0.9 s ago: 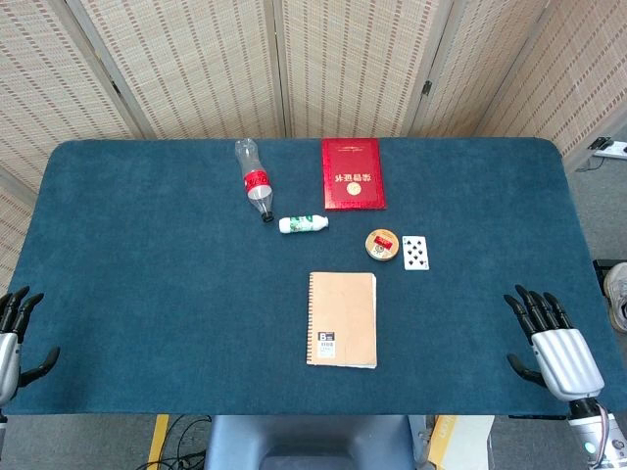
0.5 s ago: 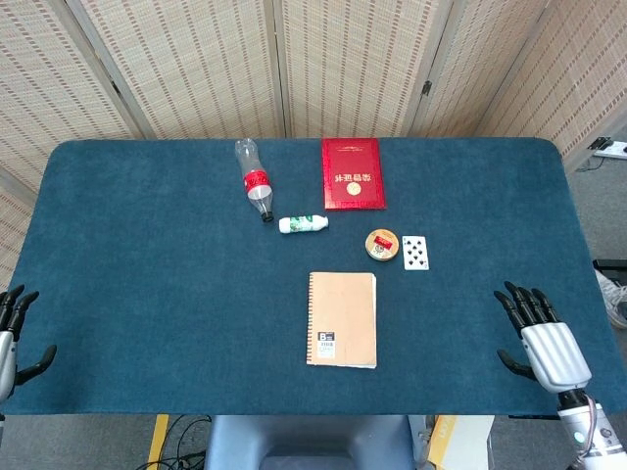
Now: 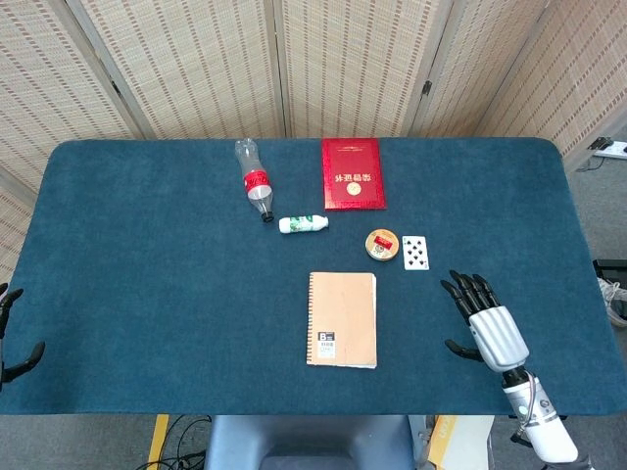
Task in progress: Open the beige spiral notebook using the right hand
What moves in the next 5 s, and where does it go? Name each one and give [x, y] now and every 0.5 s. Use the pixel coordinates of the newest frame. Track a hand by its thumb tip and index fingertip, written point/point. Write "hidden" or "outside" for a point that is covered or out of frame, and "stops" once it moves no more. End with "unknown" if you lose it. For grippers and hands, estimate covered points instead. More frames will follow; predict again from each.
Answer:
beige spiral notebook: [342, 319] [342, 319] [342, 319] [342, 319] [342, 319] [340, 319] [330, 314] [324, 310] [311, 308] [289, 309] [287, 309]
left robot hand: [42, 344]/[22, 291] [37, 343]/[15, 290] [34, 343]/[10, 290] [28, 342]/[5, 290] [24, 340]/[0, 289] [21, 341]/[0, 290] [15, 341]/[0, 290] outside outside outside outside
right robot hand: [447, 342]/[441, 282] [403, 342]/[385, 288] [392, 341]/[373, 290] [382, 339]/[363, 290] [376, 335]/[359, 289] [374, 333]/[356, 288] [362, 327]/[344, 281] [330, 314]/[306, 270] [283, 306]/[256, 265] [253, 305]/[224, 264] [257, 296]/[227, 254]

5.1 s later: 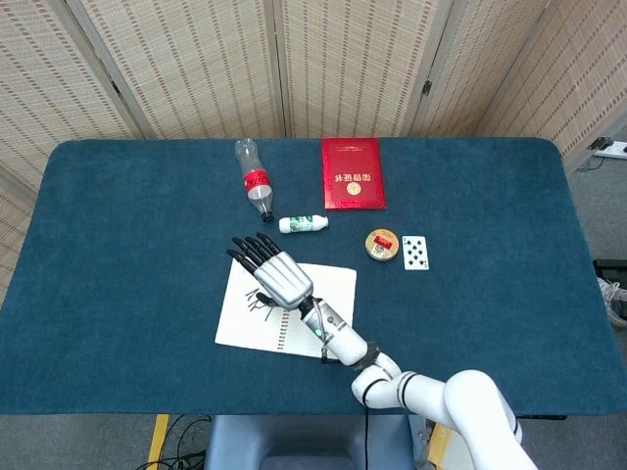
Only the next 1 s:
right robot hand: [258, 295]/[227, 252] [368, 299]/[346, 246] [502, 335]/[505, 278]

